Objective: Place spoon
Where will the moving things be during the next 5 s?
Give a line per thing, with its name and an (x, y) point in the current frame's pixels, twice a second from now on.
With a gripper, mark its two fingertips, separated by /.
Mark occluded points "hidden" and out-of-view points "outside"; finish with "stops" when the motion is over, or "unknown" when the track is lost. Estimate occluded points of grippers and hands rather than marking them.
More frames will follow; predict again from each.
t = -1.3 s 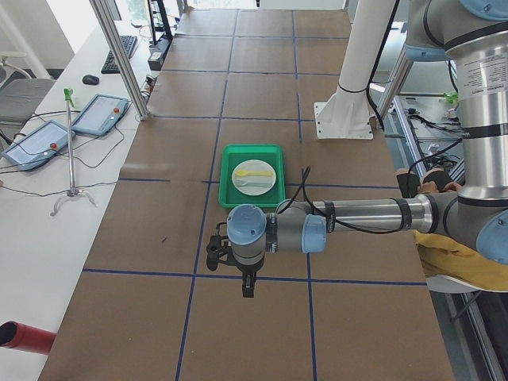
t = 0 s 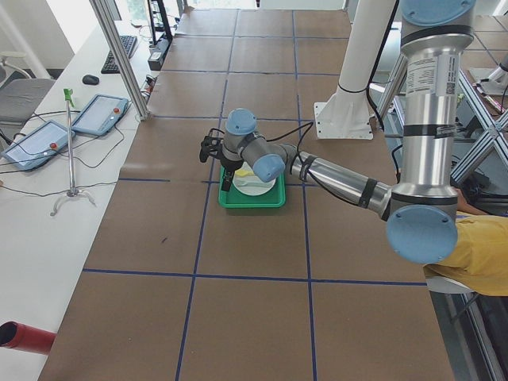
yellow plastic spoon: (253, 173) (253, 173) (253, 173) (253, 173) (253, 173) (253, 173) (253, 172) (253, 165) (252, 158) stops
black robot gripper: (225, 190)/(226, 187) (235, 182)/(235, 179) (244, 174)/(244, 171) (248, 174)/(248, 171) (251, 175)/(251, 172) (254, 175)/(254, 172) (254, 174)/(254, 172) (253, 167)/(253, 164) (252, 160)/(252, 158) (249, 157)/(249, 154) (244, 157)/(244, 154)

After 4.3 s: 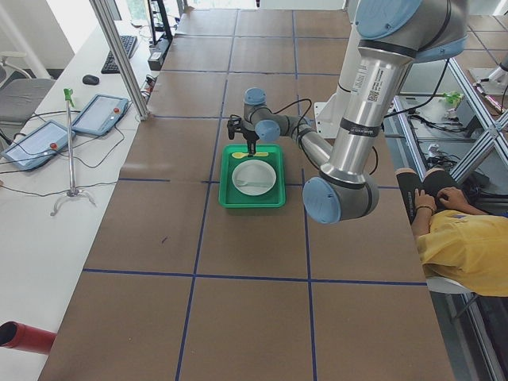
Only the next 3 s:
black robot gripper: (251, 156)/(251, 154) (246, 157)/(246, 154) (235, 166)/(235, 163) (206, 207)/(202, 202) (218, 257)/(215, 252) (236, 297)/(235, 292) (236, 301)/(235, 297)

